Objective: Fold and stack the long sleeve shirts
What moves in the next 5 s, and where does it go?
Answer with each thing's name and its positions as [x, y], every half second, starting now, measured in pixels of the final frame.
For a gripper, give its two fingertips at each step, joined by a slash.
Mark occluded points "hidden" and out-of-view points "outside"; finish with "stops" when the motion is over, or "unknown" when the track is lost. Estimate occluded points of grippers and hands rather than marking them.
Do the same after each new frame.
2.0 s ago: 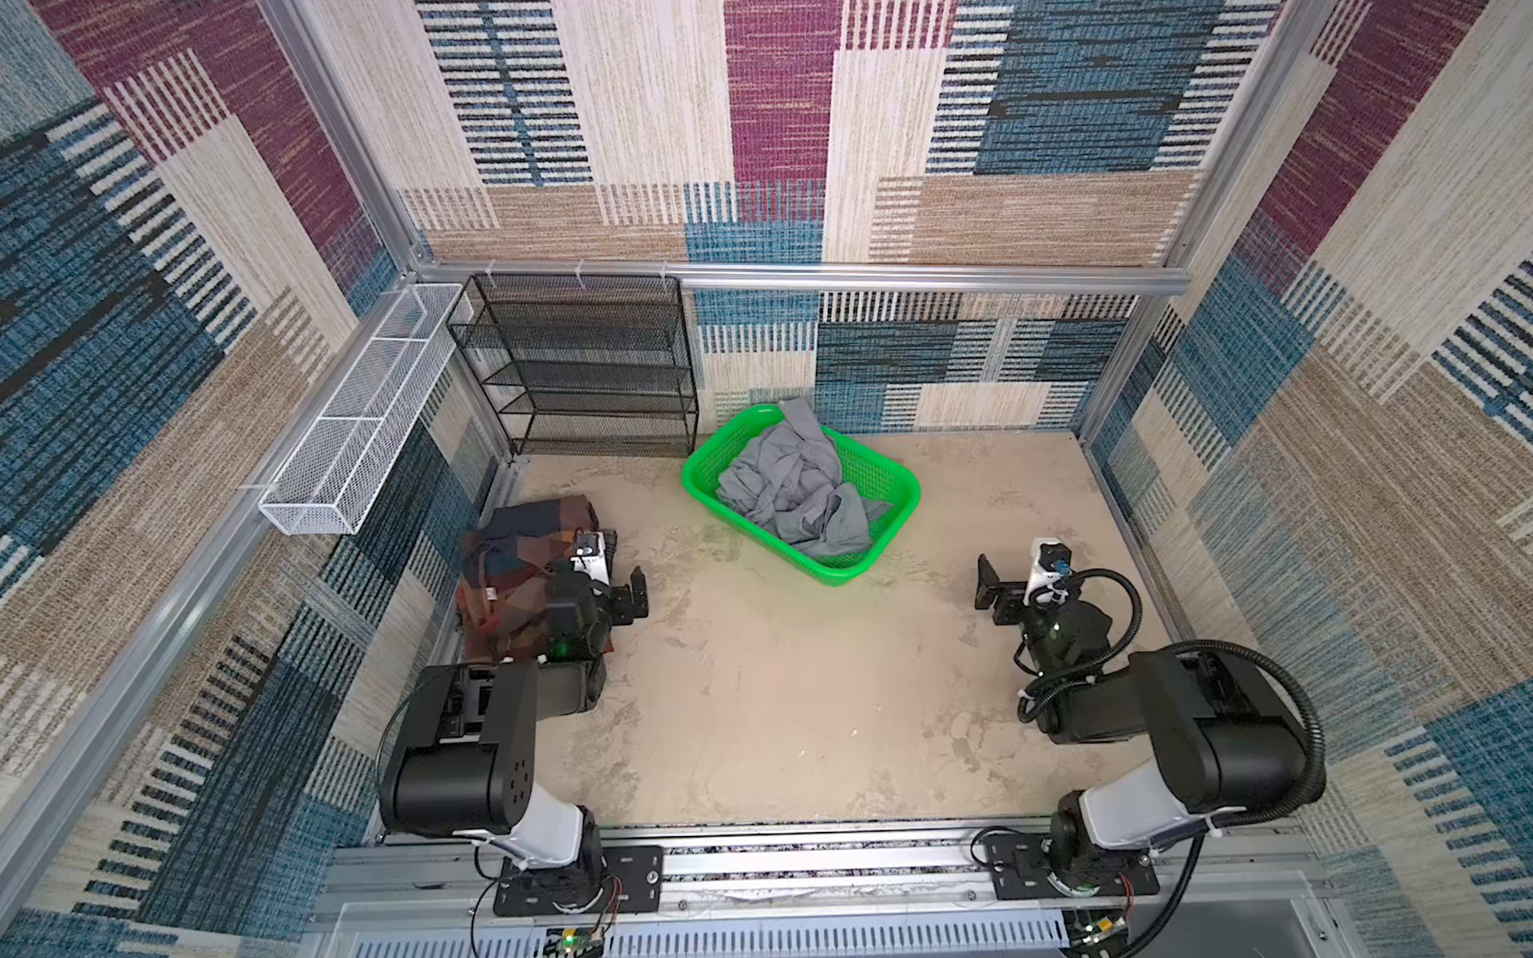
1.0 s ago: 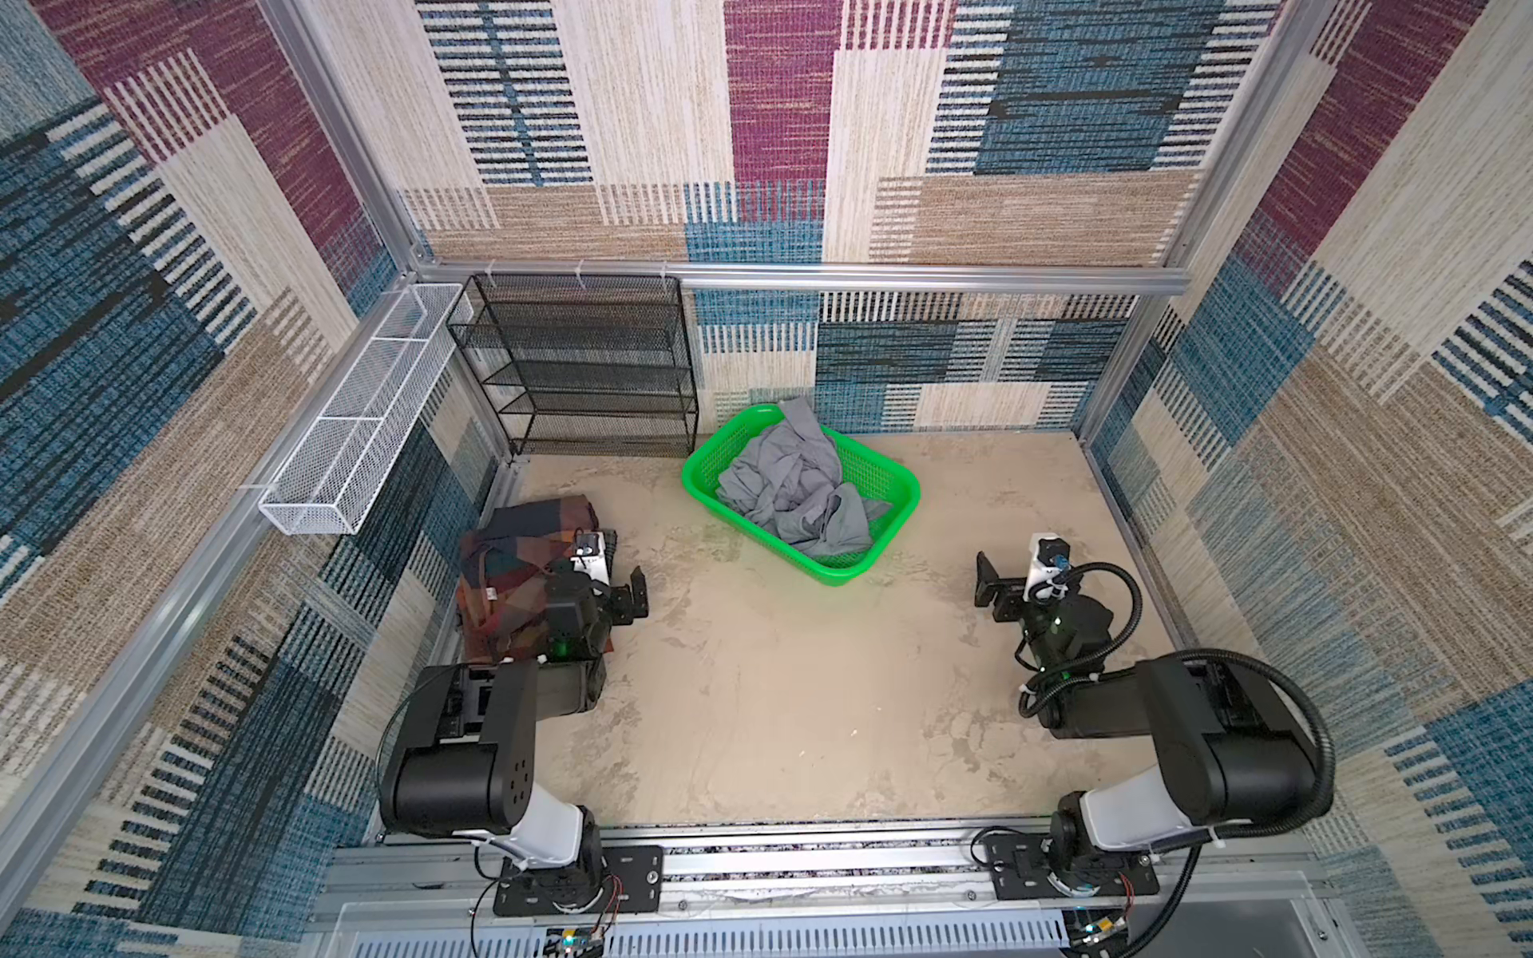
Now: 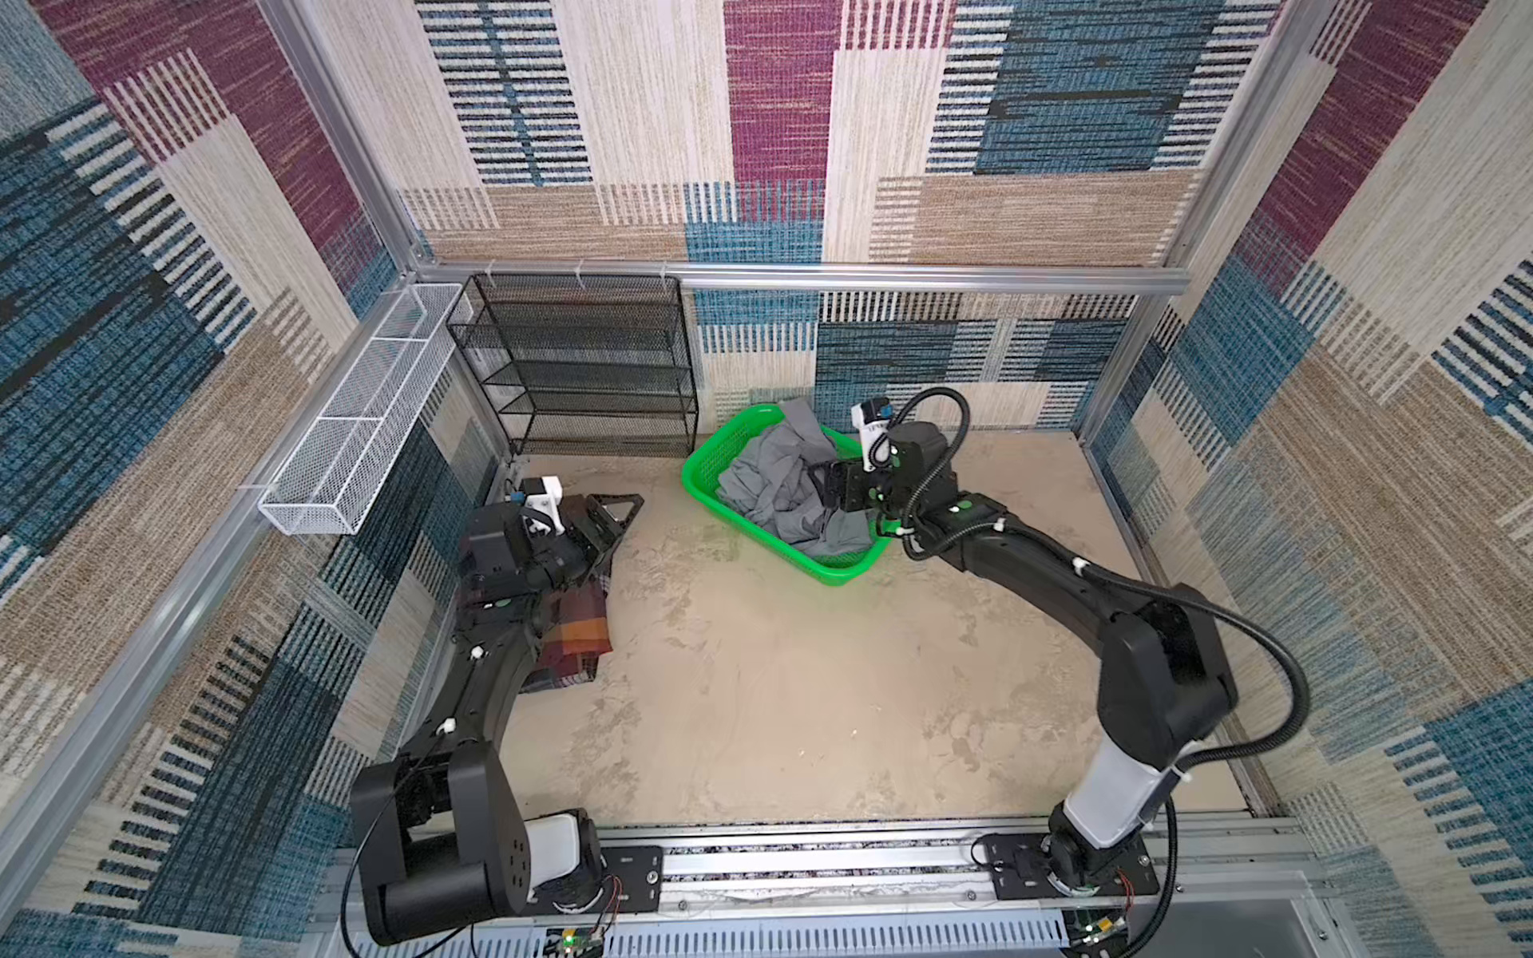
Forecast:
green plastic basket: [800, 491] [800, 491] [865, 501] [953, 527] [1008, 548] [1009, 548] [1023, 538] [1050, 521] [1073, 515] stops
grey long sleeve shirt: [798, 486] [798, 486] [868, 495] [951, 520] [1004, 541] [1006, 540] [1022, 529] [1049, 515] stops
robot's left gripper: [619, 533]/[639, 499] [590, 561]/[629, 525] [616, 565]/[657, 539] [676, 561]/[724, 548] [654, 549]/[712, 543] [634, 558]/[695, 553] [631, 559]/[693, 552] [626, 558]/[687, 550] [614, 561]/[675, 551] stops
robot's right gripper: [813, 467]/[856, 462] [788, 497]/[820, 489] [874, 513]/[875, 513] [1009, 568]/[1010, 569] [991, 508]/[1013, 523] [879, 578]/[908, 585] [893, 561]/[921, 567] [917, 501]/[945, 505] [932, 441]/[989, 454] [1042, 491]/[1098, 522] [1031, 521]/[1048, 530]

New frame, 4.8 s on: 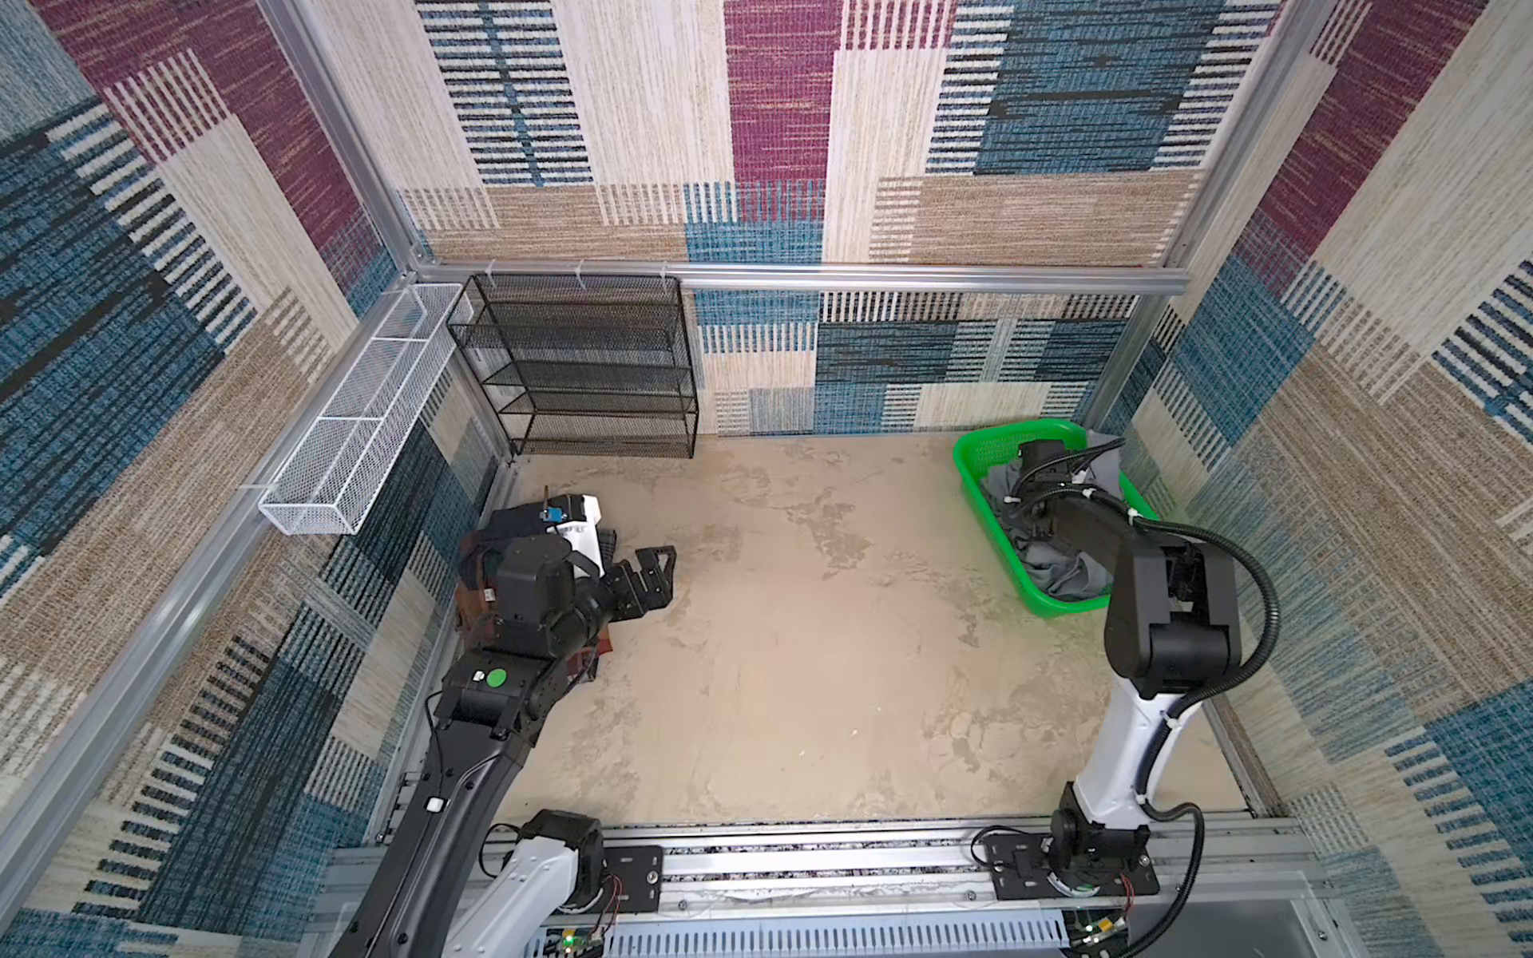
grey long sleeve shirt: [1059, 515] [1059, 513] [1039, 469] [988, 441] [854, 471] [875, 469] [889, 471] [900, 465] [907, 466] stops
robot's left gripper: [612, 563]/[672, 551] [614, 563]/[674, 551] [622, 562]/[679, 553] [621, 546]/[678, 547] [597, 538]/[662, 560] [671, 616]/[719, 662] [771, 616]/[813, 681] [818, 597]/[860, 662] [831, 569]/[867, 622] [830, 557]/[854, 583] [836, 558]/[873, 605]
robot's right gripper: [1028, 513]/[1069, 535] [1032, 511]/[1033, 511] [1085, 392]/[1087, 393] [987, 298]/[988, 298] [896, 348]/[896, 348] [893, 365]/[893, 365] [909, 327]/[910, 328] [925, 326]/[925, 327] [939, 320]/[939, 321] [941, 329]/[941, 330] [947, 329]/[947, 330]

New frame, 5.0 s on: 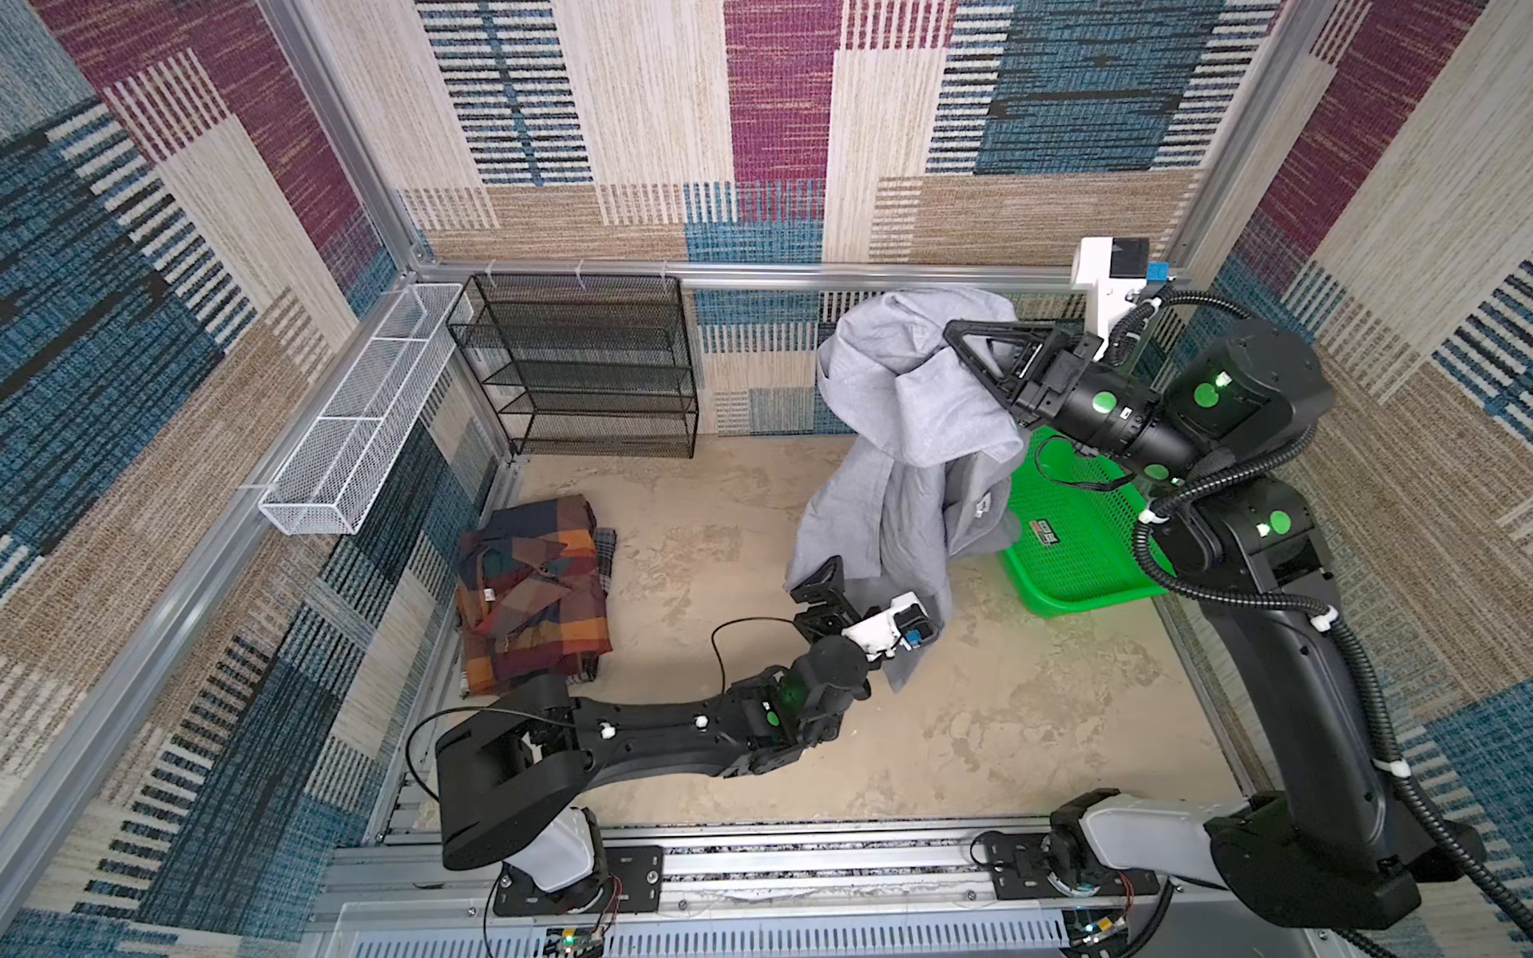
grey long sleeve shirt: [913, 472] [911, 475] [900, 491] [863, 525] [834, 468] [826, 417] [833, 461] [865, 585] [901, 654] [926, 632] [946, 560]
robot's left gripper: [836, 558]/[873, 605] [844, 538]/[863, 554] [805, 520]/[807, 521] [745, 522]/[748, 524] [645, 421]/[648, 421] [607, 254]/[611, 255] [607, 388]/[610, 389] [517, 506]/[520, 508] [362, 574]/[365, 577] [312, 522]/[314, 524] [530, 463]/[534, 464]
robot's right gripper: [947, 329]/[947, 330] [955, 336]/[955, 337] [947, 349]/[946, 349] [925, 370]/[925, 371] [941, 368]/[941, 369] [957, 213]/[957, 213] [961, 377]/[961, 377] [1128, 477]/[1128, 475] [1366, 545]/[1362, 541] [1365, 427]/[1362, 425] [1260, 339]/[1260, 340]

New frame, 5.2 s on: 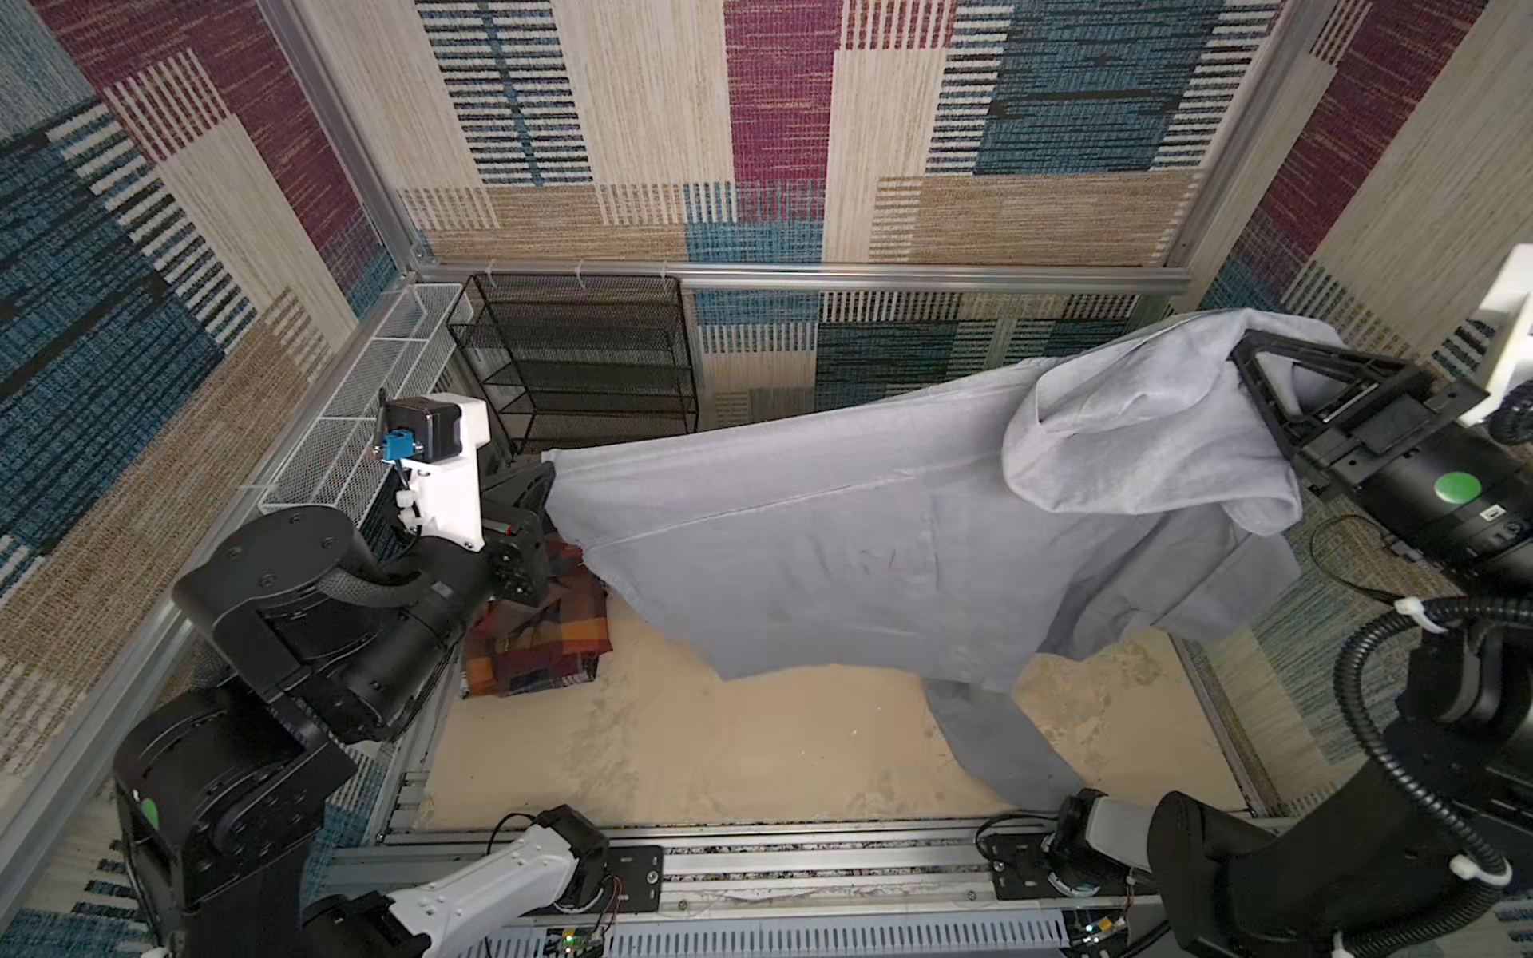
grey long sleeve shirt: [953, 532] [959, 494] [927, 509] [891, 521] [855, 552] [843, 564] [837, 561] [828, 577] stops
robot's left gripper: [548, 466]/[552, 467] [581, 464]/[584, 465] [614, 465]/[617, 466] [622, 489]/[625, 490] [597, 517]/[599, 518] [635, 496]/[637, 497] [654, 447]/[656, 447] [642, 400]/[687, 410] [617, 515]/[684, 513] [646, 658]/[704, 652] [646, 691]/[703, 685]
robot's right gripper: [1243, 333]/[1243, 334] [1226, 306]/[1225, 307] [1179, 289]/[1179, 291] [1053, 355]/[1053, 356] [988, 428]/[988, 429] [969, 424]/[970, 425] [937, 415]/[938, 416] [919, 384]/[949, 403] [929, 451]/[977, 473] [940, 582]/[993, 600] [933, 630]/[986, 649]

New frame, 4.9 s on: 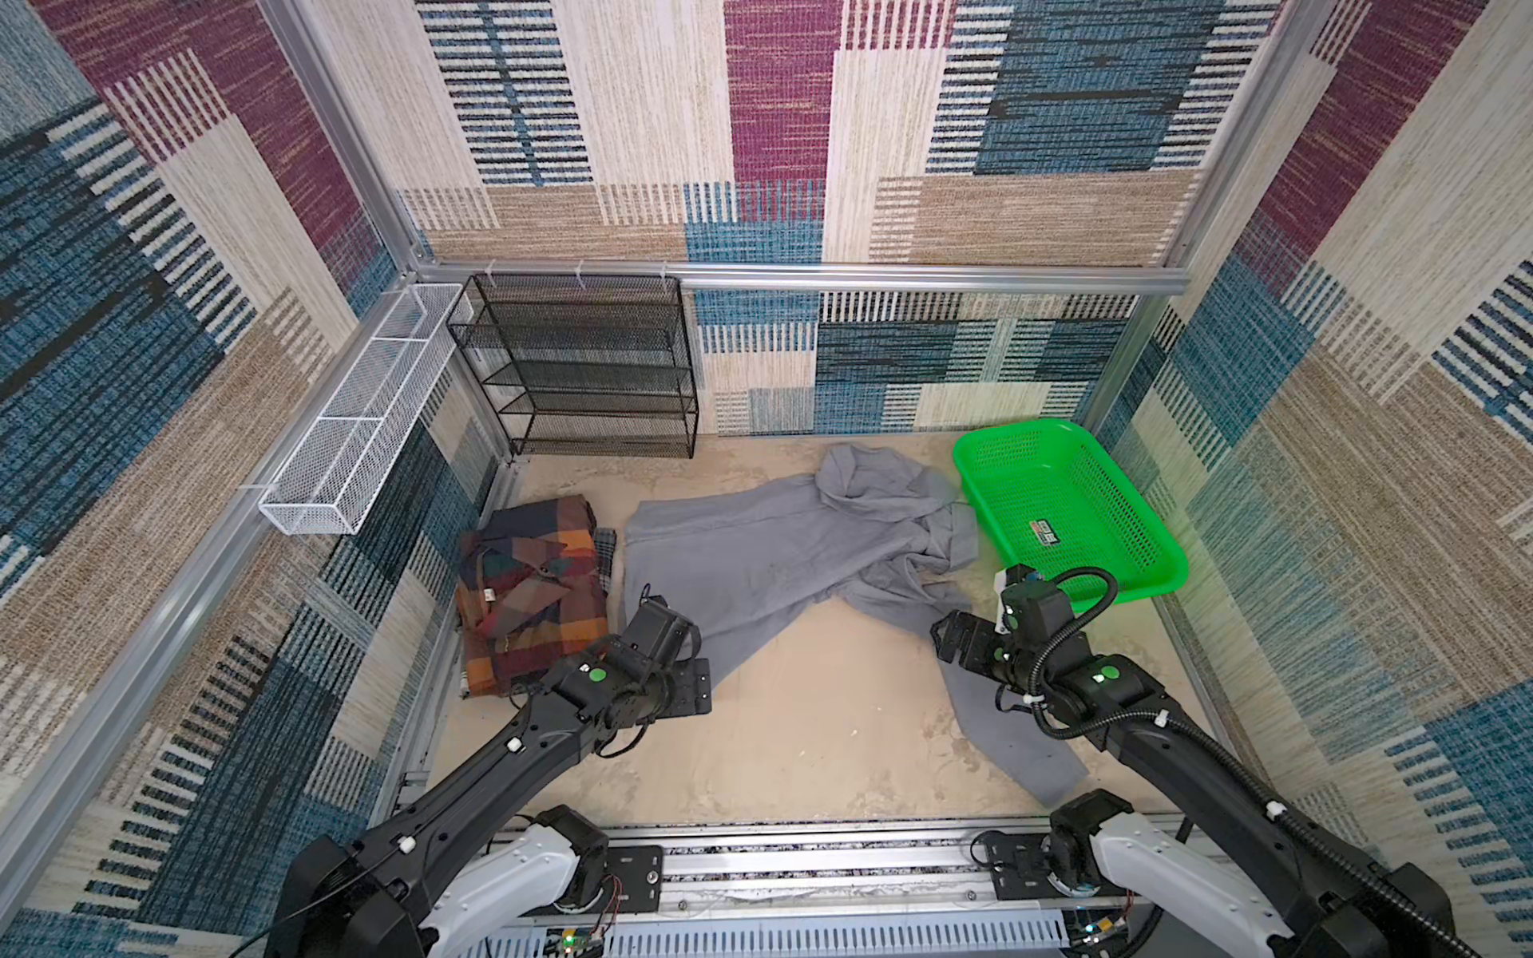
robot's left gripper: [649, 690]/[705, 685] [641, 696]/[697, 690] [654, 706]/[704, 701] [659, 711]/[702, 708] [664, 708]/[701, 705] [680, 697]/[691, 696] [683, 682]/[686, 681] [682, 669]/[684, 669] [664, 633]/[666, 633] [657, 638]/[659, 638] [655, 703]/[657, 702]
robot's right gripper: [934, 629]/[987, 648] [939, 634]/[992, 655] [934, 647]/[990, 664] [936, 662]/[988, 677] [937, 674]/[977, 685] [940, 678]/[965, 685] [931, 680]/[974, 692] [941, 685]/[948, 687] [936, 643]/[936, 643] [980, 571]/[981, 571] [1025, 562]/[1026, 562]

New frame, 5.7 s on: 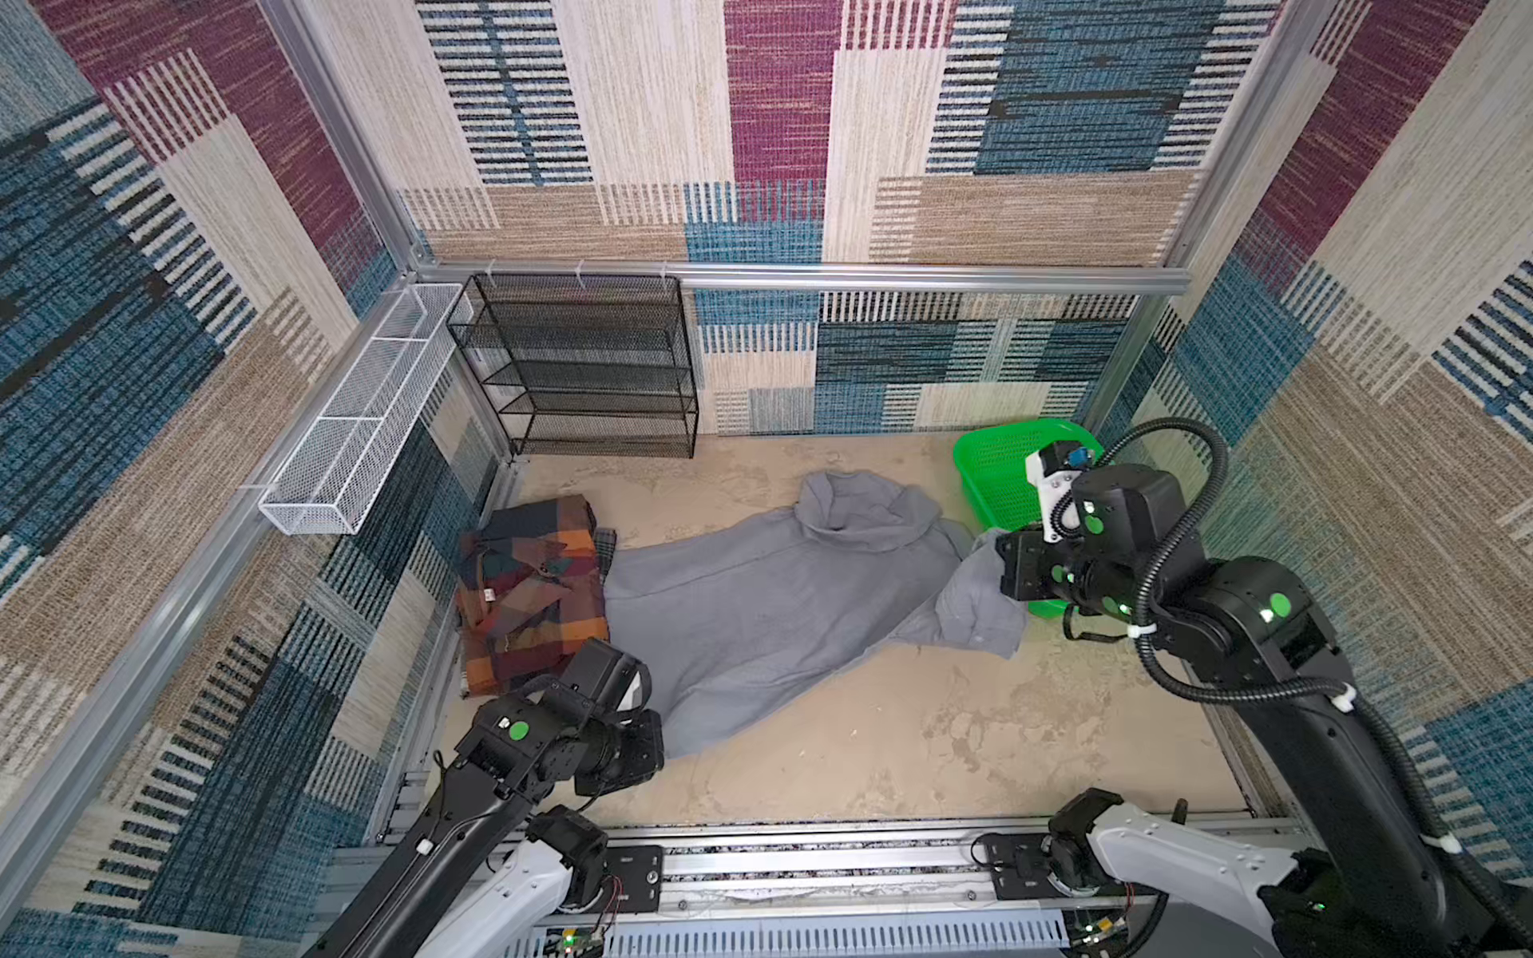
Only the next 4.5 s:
robot's left gripper: [659, 761]/[662, 761] [669, 752]/[672, 751] [669, 715]/[672, 714] [652, 701]/[659, 697] [645, 703]/[660, 694] [668, 719]/[680, 710] [672, 717]/[684, 709] [681, 726]/[692, 718] [677, 724]/[687, 718] [668, 675]/[678, 670]
robot's right gripper: [998, 543]/[999, 543] [951, 519]/[952, 519] [930, 485]/[930, 485] [900, 465]/[901, 465] [874, 463]/[875, 463] [872, 484]/[872, 484] [852, 501]/[884, 500] [900, 553]/[939, 559] [923, 612]/[950, 617] [923, 660]/[950, 664]

